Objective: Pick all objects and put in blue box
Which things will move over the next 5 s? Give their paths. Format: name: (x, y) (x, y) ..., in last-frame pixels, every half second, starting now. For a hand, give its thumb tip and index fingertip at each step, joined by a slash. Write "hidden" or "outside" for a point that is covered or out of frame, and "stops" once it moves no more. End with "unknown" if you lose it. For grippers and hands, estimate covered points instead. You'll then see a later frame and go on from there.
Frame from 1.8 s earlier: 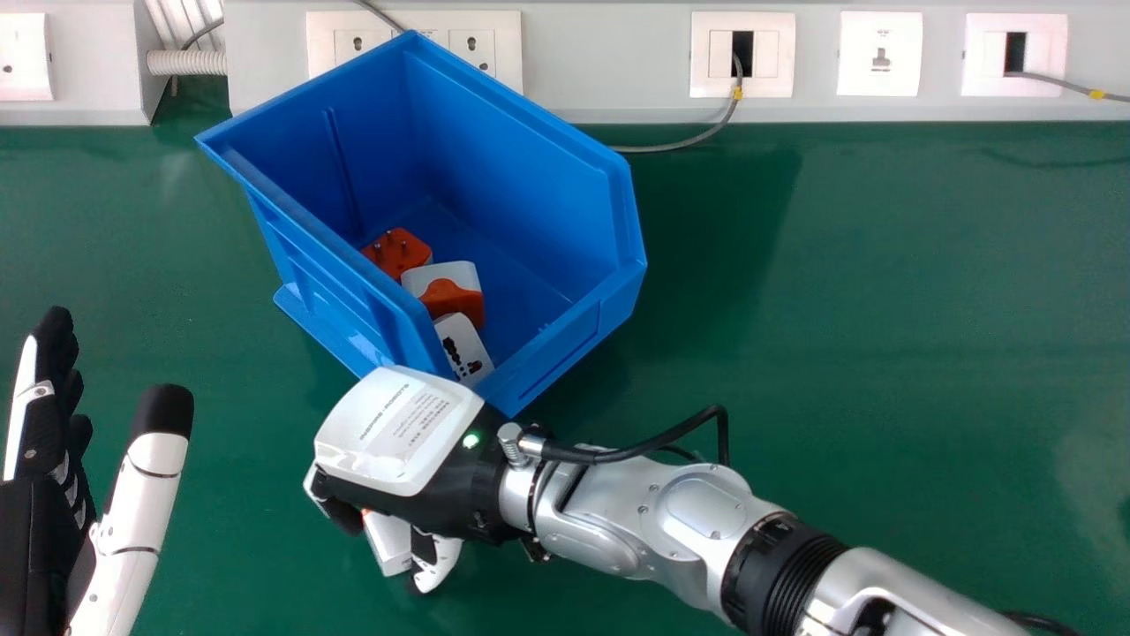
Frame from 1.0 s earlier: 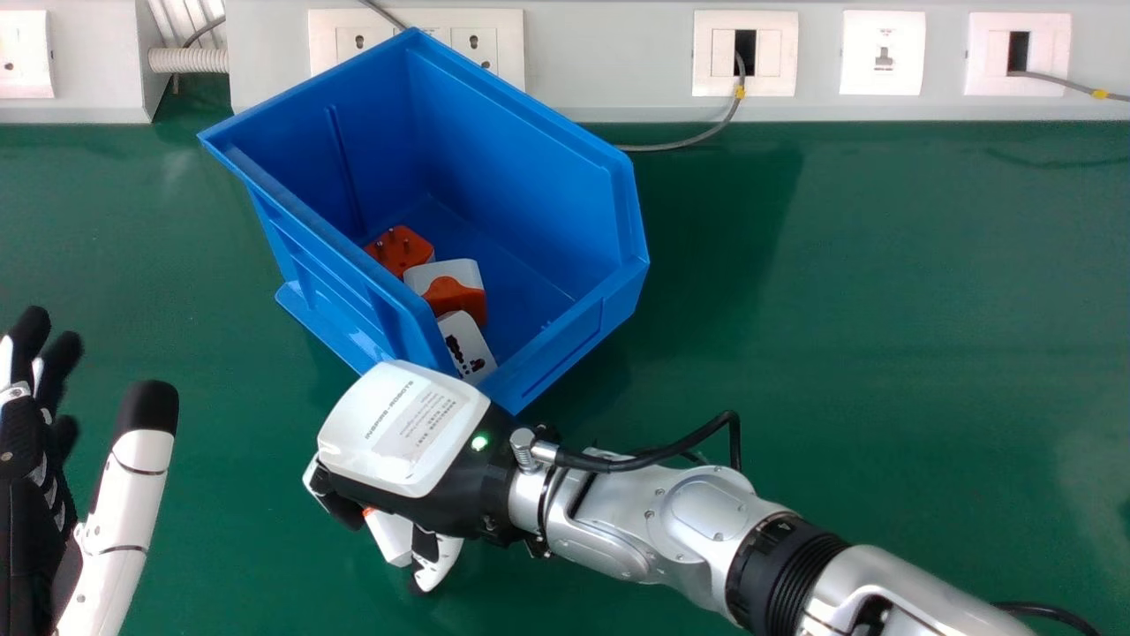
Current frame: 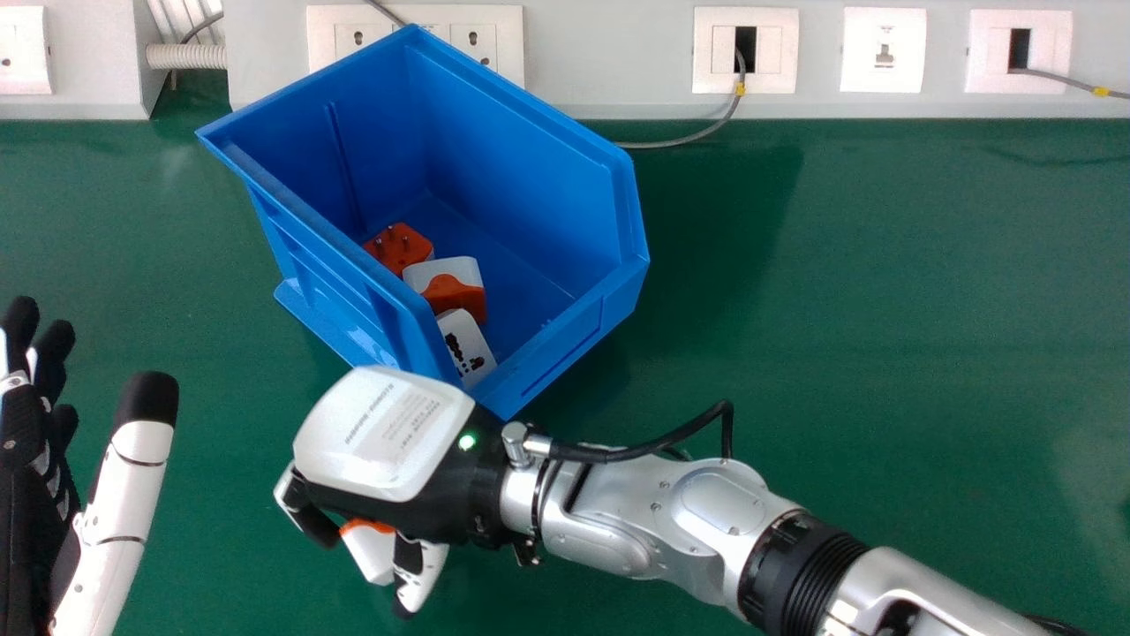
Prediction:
white and orange plug adapter: (378, 542) (366, 527) (404, 515) (455, 583) (470, 631) (470, 631) (470, 631) (470, 631) (470, 631) hidden hidden
left robot hand: (155, 382)/(23, 306) (152, 375)/(13, 297) (147, 373)/(7, 294) (153, 367)/(15, 290) (162, 370)/(25, 292) (167, 373)/(29, 296) (170, 365)/(32, 289) (168, 361)/(29, 283) (167, 365)/(29, 286) (165, 369)/(28, 291) (158, 368)/(21, 289)
right robot hand: (403, 609)/(327, 537) (379, 608)/(294, 518) (407, 596)/(327, 506) (495, 536)/(437, 437) (551, 469)/(509, 362) (566, 472)/(523, 372) (568, 563)/(508, 471) (593, 620)/(467, 582) (557, 634)/(331, 609) (531, 634)/(254, 616) (555, 634)/(302, 633)

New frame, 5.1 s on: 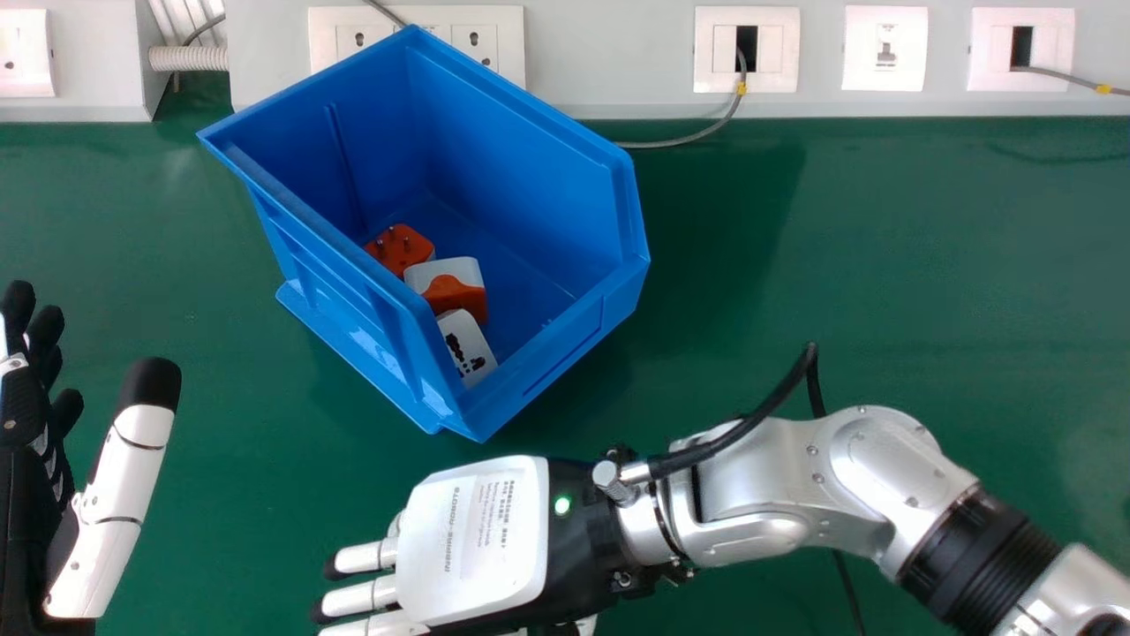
white and orange plug adapter: hidden (470, 631) (470, 631) (470, 631) (470, 631) (470, 631) (470, 631) (470, 631) (470, 631) (474, 631) (494, 634)
left robot hand: (157, 367)/(19, 288) (156, 365)/(17, 282) (143, 362)/(9, 281) (137, 355)/(4, 271) (128, 353)/(1, 270) (125, 353)/(0, 271) (126, 353)/(0, 271) (128, 352)/(0, 269) (131, 346)/(0, 263) (126, 338)/(0, 261) (121, 335)/(0, 261)
right robot hand: (561, 634)/(318, 634) (561, 624)/(330, 593) (556, 625)/(321, 588) (554, 628)/(312, 608) (556, 630)/(313, 625) (556, 632)/(321, 628) (555, 632)/(332, 627) (555, 632)/(341, 627) (559, 632)/(361, 624) (562, 632)/(416, 618) (559, 632)/(440, 617)

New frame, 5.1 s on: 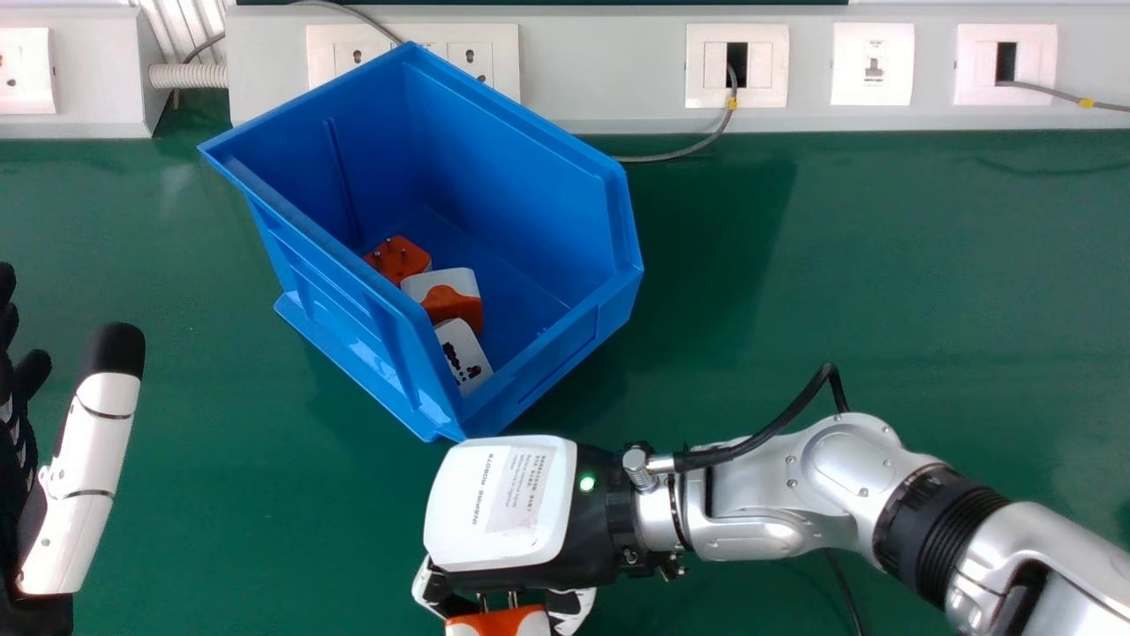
right robot hand: (558, 632)/(445, 617) (555, 632)/(444, 614) (554, 632)/(444, 611) (552, 631)/(445, 608) (551, 631)/(447, 604) (552, 629)/(449, 599) (551, 631)/(445, 599) (551, 631)/(439, 602) (551, 631)/(412, 600) (552, 632)/(396, 605) (552, 634)/(396, 623)

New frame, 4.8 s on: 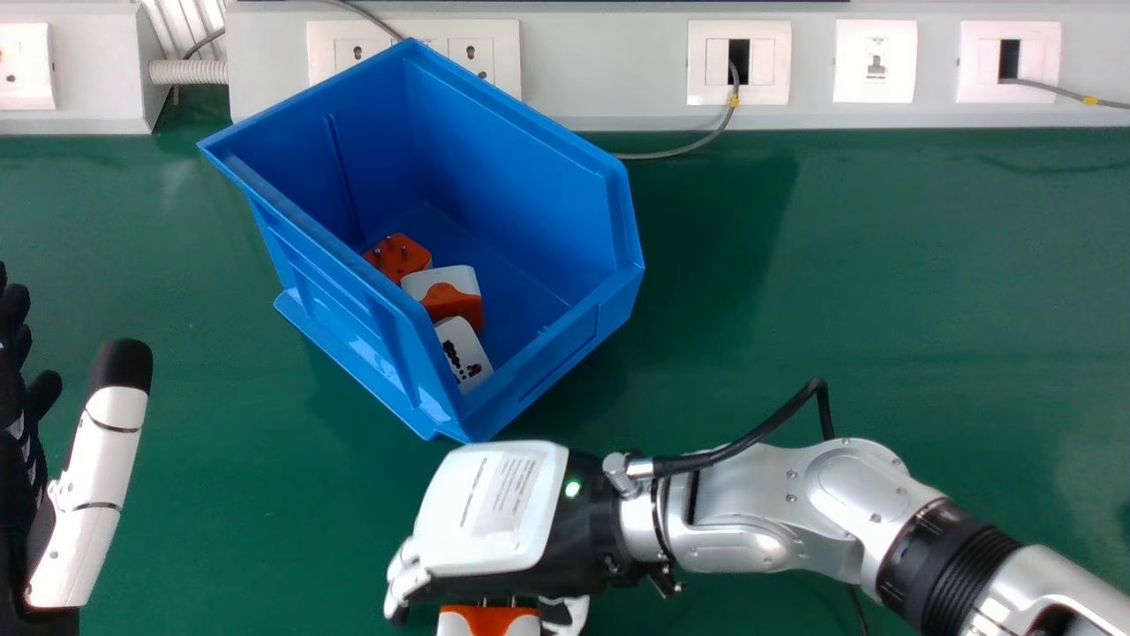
white and orange plug adapter: (489, 634) hidden hidden (477, 634) (473, 634) (471, 632) (468, 625) (459, 588) (507, 539) (561, 453) (566, 321)
left robot hand: (127, 350)/(0, 269) (124, 351)/(0, 274) (121, 352)/(0, 280) (119, 353)/(0, 282) (115, 351)/(0, 281) (115, 350)/(0, 279) (117, 346)/(0, 276) (118, 346)/(0, 277) (132, 346)/(5, 269) (144, 342)/(17, 261) (150, 336)/(26, 255)
right robot hand: (554, 634)/(397, 620) (549, 634)/(394, 628) (543, 634)/(395, 634) (537, 634)/(405, 634) (533, 634)/(401, 634) (533, 634)/(401, 634) (533, 634)/(403, 632) (526, 632)/(388, 594) (555, 611)/(435, 524) (590, 542)/(493, 419) (584, 412)/(506, 278)

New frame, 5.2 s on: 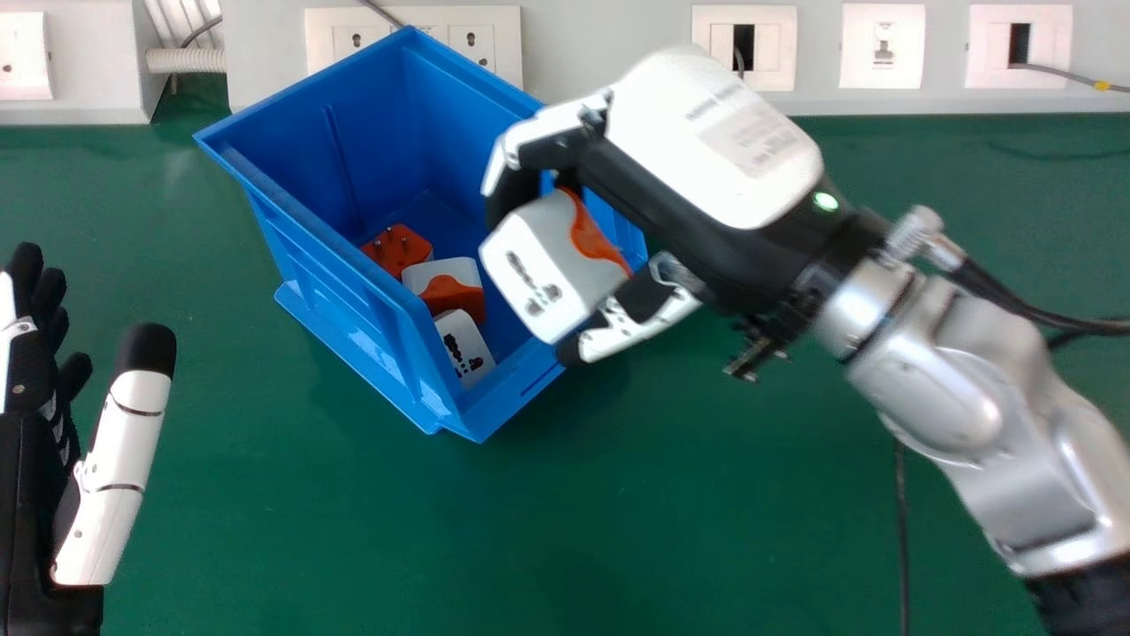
white and orange plug adapter: (554, 263) (476, 210) (458, 197) (453, 211) (439, 235) (448, 259) (493, 285) (510, 295) stops
right robot hand: (570, 352)/(498, 219) (490, 286)/(426, 174) (475, 267)/(413, 160) (474, 279)/(408, 175) (459, 307)/(393, 199) (455, 326)/(377, 204) (467, 334)/(363, 181) (471, 337)/(348, 154) (477, 312)/(338, 106) (487, 269)/(330, 44) (577, 315)/(552, 13)

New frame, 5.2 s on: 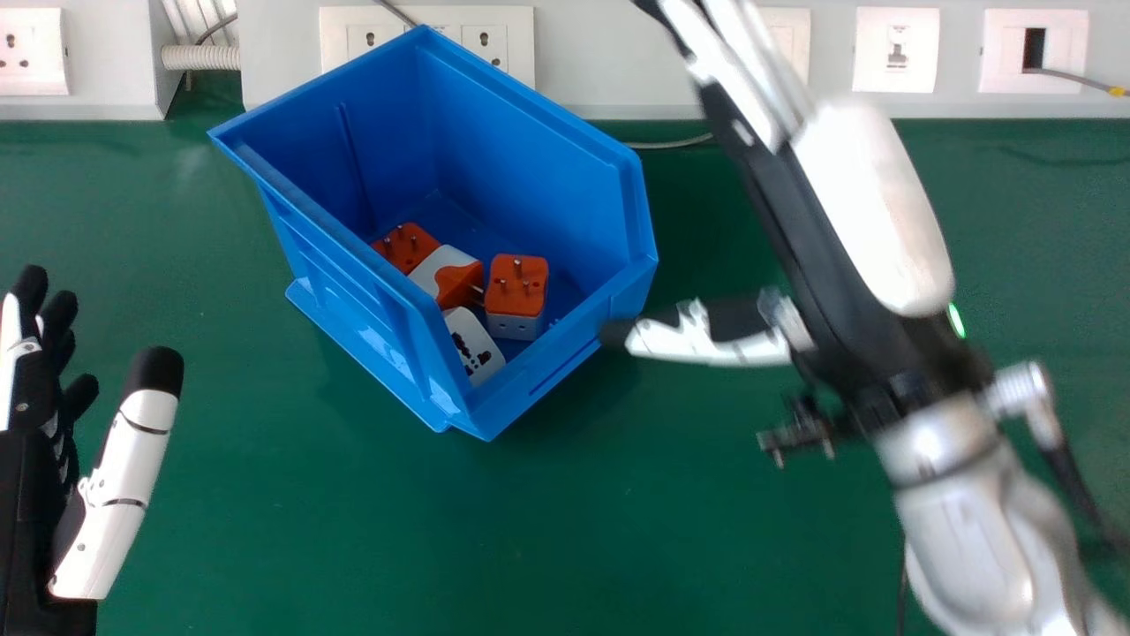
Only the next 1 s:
left robot hand: (161, 357)/(34, 274) (214, 329)/(97, 237) (260, 316)/(143, 208)
right robot hand: (613, 334)/(641, 0) (710, 330)/(844, 155) (858, 283)/(890, 219)

